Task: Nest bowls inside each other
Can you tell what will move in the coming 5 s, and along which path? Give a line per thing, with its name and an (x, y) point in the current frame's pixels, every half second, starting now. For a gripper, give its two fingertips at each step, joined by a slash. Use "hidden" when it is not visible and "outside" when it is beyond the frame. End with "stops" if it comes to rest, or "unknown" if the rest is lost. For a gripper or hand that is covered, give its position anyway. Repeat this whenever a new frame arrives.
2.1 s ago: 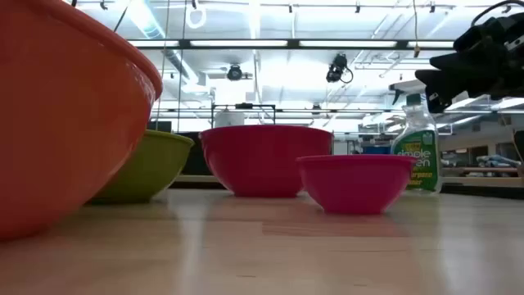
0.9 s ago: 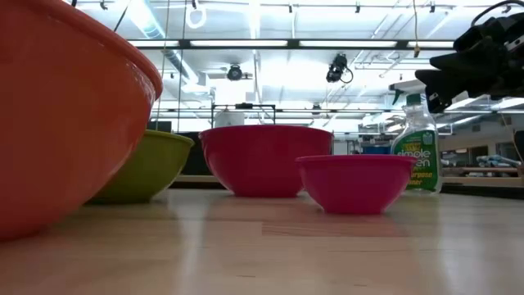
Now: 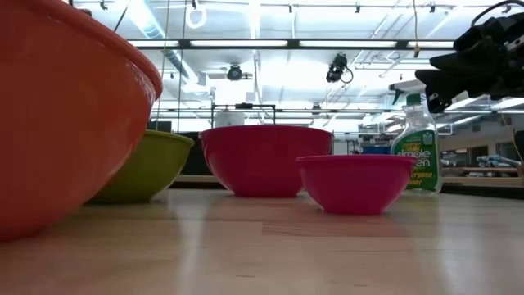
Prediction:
robot's left gripper: (144, 81)/(145, 70) (144, 76)/(144, 62) (140, 57)/(138, 43) (132, 34)/(128, 19) (138, 44)/(137, 30) (136, 59)/(140, 47) (131, 58)/(131, 38) (129, 30)/(121, 3) (121, 26)/outside (129, 32)/(121, 6) (129, 32)/(121, 6)
robot's right gripper: (431, 61)/(418, 72) (427, 63)/(415, 74) (401, 70)/(399, 85) (413, 47)/(408, 61) (413, 44)/(408, 58) (357, 39)/(359, 53) (302, 28)/(306, 45) (212, 19)/(224, 45) (189, 26)/(210, 52) (129, 44)/(177, 96) (142, 86)/(180, 118)

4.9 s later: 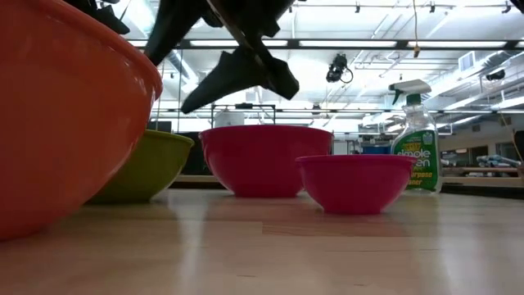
orange bowl: (59, 116) (79, 115) (98, 113) (142, 87) (191, 55) (245, 61) (263, 126) hidden hidden hidden hidden
robot's left gripper: (129, 32)/(121, 6) (129, 32)/(121, 6) (129, 24)/outside (135, 0)/outside outside outside (174, 19)/outside (175, 24)/(178, 5) (173, 28)/(176, 9) (157, 51)/(159, 32) (116, 102)/(122, 89)
robot's right gripper: (143, 79)/(182, 112) (153, 108)/(180, 128) (184, 135)/(186, 137) (165, 104)/(167, 106) (238, 53)/(240, 55) (286, 74)/(287, 75) (294, 127)/(295, 128) (296, 148)/(299, 149) (289, 132)/(302, 138) (264, 69)/(280, 84) (247, 44)/(261, 61)

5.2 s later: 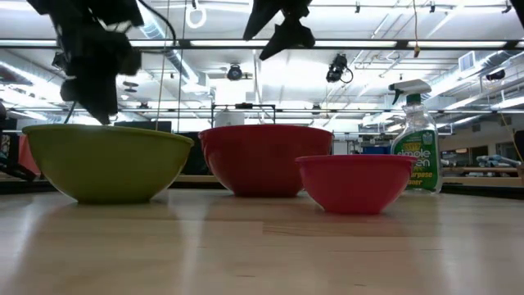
green bowl: (108, 162) (108, 162) (112, 162) (145, 121) (197, 53) (250, 90) hidden hidden hidden hidden hidden
robot's left gripper: (109, 124)/(116, 116) (115, 155)/(119, 151) (115, 164)/(116, 163) (120, 142)/(120, 142) (189, 69)/(190, 69) (234, 117)/(235, 117) (249, 129)/(250, 129) (249, 148)/(251, 147) (245, 116)/(252, 114) (256, 99)/(258, 91) (245, 65)/(251, 53)
robot's right gripper: (246, 38)/(261, 57) (247, 31)/(260, 51) (248, 34)/(260, 52) (257, 36)/(268, 52) (285, 32)/(296, 45) (286, 35)/(298, 47) (285, 31)/(297, 44) (283, 30)/(295, 42) (298, 21)/(309, 33) (349, 56)/(361, 65) (404, 143)/(423, 146)

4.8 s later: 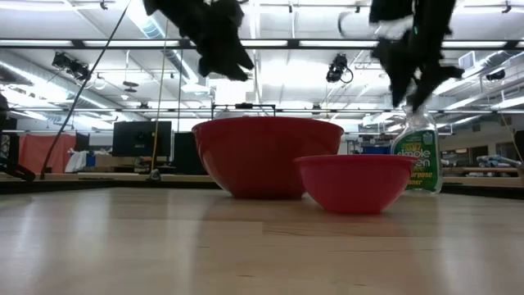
robot's left gripper: (247, 79)/(252, 68) (242, 67)/(248, 55) (242, 67)/(248, 56) (241, 57)/(246, 44) (241, 42)/(245, 29) (223, 50)/(228, 44) (209, 51)/(214, 46) (208, 45)/(213, 40) (208, 41)/(212, 35) (212, 20)/(214, 13) (190, 51)/(192, 38)
robot's right gripper: (394, 110)/(411, 115) (396, 162)/(416, 167) (394, 183)/(402, 185) (383, 178)/(383, 178) (380, 119)/(380, 119) (321, 77)/(321, 77) (277, 115)/(277, 115) (277, 146)/(278, 146) (276, 152)/(281, 154) (280, 119)/(296, 130) (314, 66)/(329, 83)

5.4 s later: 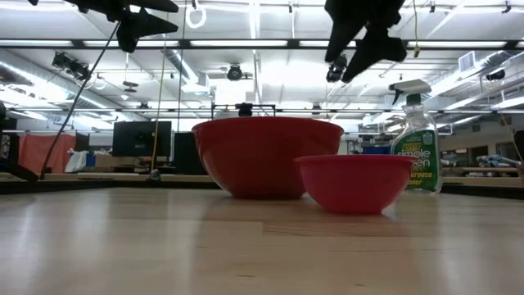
small pink bowl: (355, 183) (361, 183) (367, 183) (373, 183) (350, 148) (280, 52) (255, 46) (269, 84) hidden hidden hidden
robot's left gripper: (178, 28)/(179, 12) (178, 26)/(177, 7) (178, 27)/(177, 8) (178, 27)/(177, 8) (179, 24)/(178, 4) (183, 2)/outside (183, 4)/outside (183, 12)/outside (183, 19)/(185, 1) (182, 22)/(185, 3) (183, 19)/outside
robot's right gripper: (328, 61)/(343, 80) (361, 132)/(374, 144) (373, 175)/(386, 183) (378, 188)/(384, 192) (361, 173)/(361, 173) (280, 86)/(280, 87) (261, 67)/(261, 68) (281, 96)/(281, 96) (272, 140)/(272, 140) (277, 158)/(278, 158) (266, 163)/(268, 164)

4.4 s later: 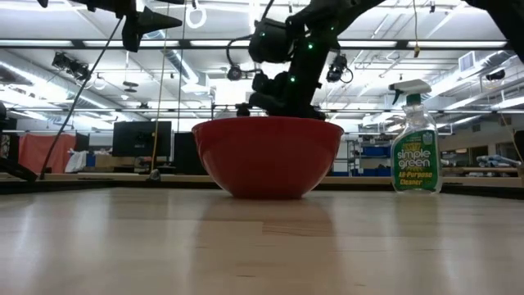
robot's left gripper: (182, 22)/(185, 3) (183, 19)/outside (183, 20)/(184, 0) (181, 26)/(183, 7) (166, 28)/(166, 12) (162, 46)/(162, 27) (142, 62)/(142, 42) (137, 73)/(139, 54) (133, 91)/(136, 73) (115, 126)/(122, 113) (113, 123)/(122, 115)
robot's right gripper: (275, 152)/(276, 152) (267, 163)/(268, 163) (269, 164)/(278, 167) (275, 132)/(289, 139) (289, 77)/(299, 88) (335, 56)/(341, 70) (370, 65)/(375, 81) (379, 95)/(384, 111) (383, 108)/(386, 123) (383, 109)/(387, 124) (385, 122)/(390, 130)

